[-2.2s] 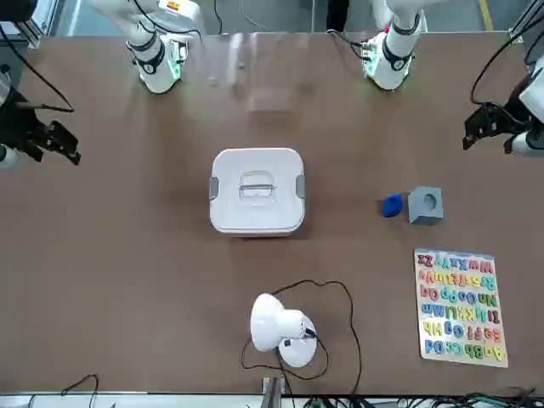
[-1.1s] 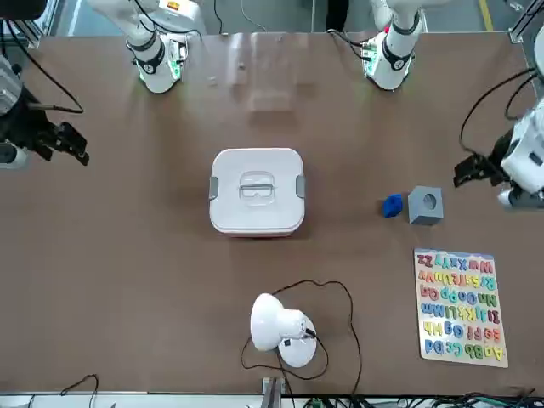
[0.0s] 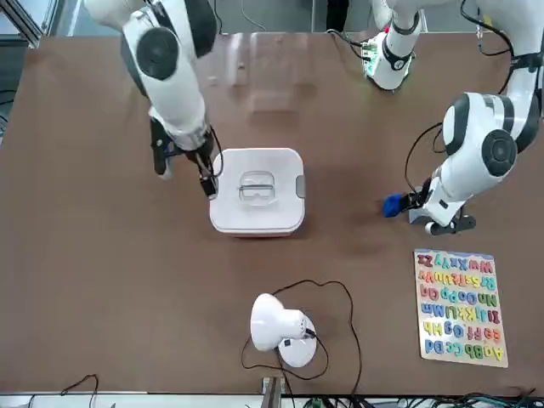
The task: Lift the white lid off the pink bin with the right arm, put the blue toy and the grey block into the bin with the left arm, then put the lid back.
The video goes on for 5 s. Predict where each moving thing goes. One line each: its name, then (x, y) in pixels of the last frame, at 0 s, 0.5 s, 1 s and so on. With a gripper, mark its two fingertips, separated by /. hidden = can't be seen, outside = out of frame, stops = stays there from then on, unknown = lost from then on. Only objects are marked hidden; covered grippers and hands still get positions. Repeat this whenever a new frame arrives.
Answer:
blue toy: (392, 206) (392, 206) (392, 206) (392, 206) (392, 206) (388, 205) (381, 202) (364, 198) (343, 195) stops
left gripper: (208, 197)/(215, 193) (225, 212)/(232, 207) (235, 223)/(241, 216) (242, 218)/(247, 210) (244, 215)/(249, 207) (244, 213)/(249, 205) (245, 212)/(249, 205) (245, 211)/(249, 205) (244, 211)/(249, 205) (244, 211)/(248, 205) (241, 207)/(246, 202)
right gripper: (400, 200)/(403, 211) (394, 195)/(400, 204) (384, 190)/(394, 198) (382, 198)/(395, 207) (383, 202)/(396, 210) (381, 200)/(392, 208) (374, 197)/(386, 204) (357, 192)/(369, 200) (335, 188)/(348, 196) stops

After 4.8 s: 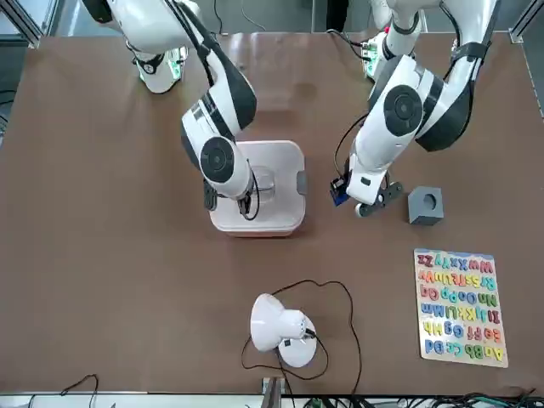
white lid: (257, 186) (252, 175) (233, 172) (202, 182) (176, 194) (165, 199) (160, 198) (152, 196) stops
blue toy: (340, 195) (339, 193) (317, 186) (290, 178) (274, 178) (260, 185) (251, 190) stops
left gripper: (243, 211)/(247, 205) (238, 202)/(243, 197) (218, 202)/(223, 197) (184, 215)/(190, 208) (156, 227)/(162, 221) (145, 232)/(151, 225) (141, 232)/(147, 225) (135, 231)/(141, 224) stops
right gripper: (332, 189)/(345, 196) (331, 187)/(344, 195) (309, 180)/(322, 188) (281, 172)/(295, 179) (271, 171)/(283, 180) (295, 188)/(304, 199) (349, 209)/(354, 219) (392, 201)/(399, 210) (418, 196)/(428, 204) (412, 198)/(428, 206) (411, 198)/(429, 207)

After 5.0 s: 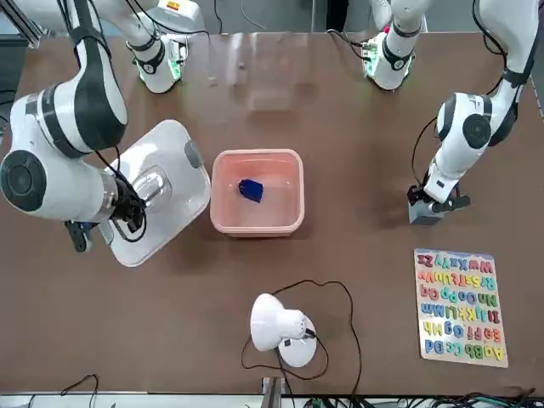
white lid: (151, 193) (150, 193) (150, 192) (150, 192) (150, 192) (150, 192) (150, 192) (152, 192) (161, 194) (180, 197) (202, 202)
grey block with round hole: (425, 206) (425, 204) (405, 209) (379, 209) (333, 188) (293, 172) (279, 178) (277, 197) stops
left gripper: (135, 229)/(141, 223) (133, 229)/(139, 223) (133, 229)/(139, 223) (133, 229)/(139, 223) (133, 229)/(139, 223) (133, 229)/(139, 223) (133, 229)/(139, 223) (135, 229)/(141, 223) (143, 229)/(149, 223) (162, 229)/(168, 222) (184, 232)/(190, 226)
right gripper: (411, 198)/(429, 207) (414, 197)/(429, 206) (394, 202)/(409, 211) (368, 202)/(384, 210) (321, 180)/(337, 188) (279, 162)/(296, 170) (262, 166)/(281, 174) (271, 179)/(289, 188) (332, 210)/(339, 221) (383, 219)/(388, 229) (412, 201)/(415, 211)

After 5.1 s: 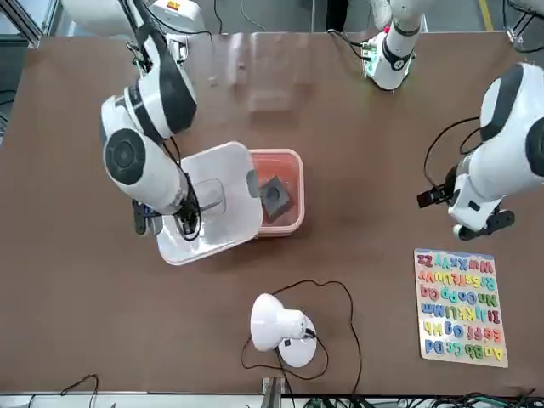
white lid: (207, 203) (225, 208) (244, 199) (254, 190) (257, 187) (259, 184) (258, 183) (256, 184) stops
left gripper: (189, 232)/(195, 226) (209, 235)/(215, 229) (227, 224)/(233, 218) (240, 212)/(246, 206) (244, 207)/(249, 201) (247, 203)/(252, 197) (247, 204)/(252, 198) (245, 207)/(250, 201) stops
right gripper: (418, 197)/(421, 207) (430, 166)/(434, 182) (437, 145)/(440, 164) (451, 145)/(452, 161) (457, 142)/(458, 156) (460, 141)/(461, 152) stops

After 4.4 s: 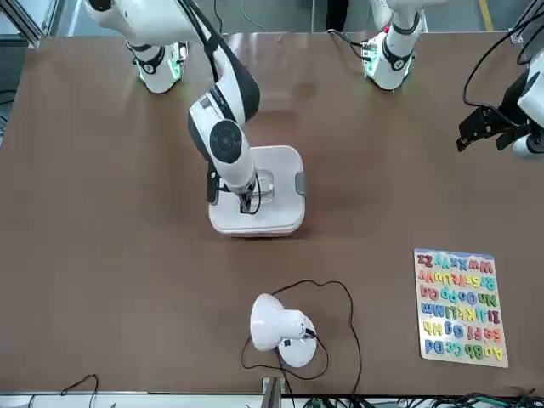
left gripper: (244, 210)/(249, 204) (245, 210)/(250, 204) (246, 210)/(251, 204) (245, 210)/(250, 204) (243, 213)/(250, 207) (239, 219)/(246, 213) (205, 235)/(212, 229) (164, 247)/(169, 238) (107, 226)/(108, 216) (61, 160)/(65, 151) (55, 165)/(59, 156)

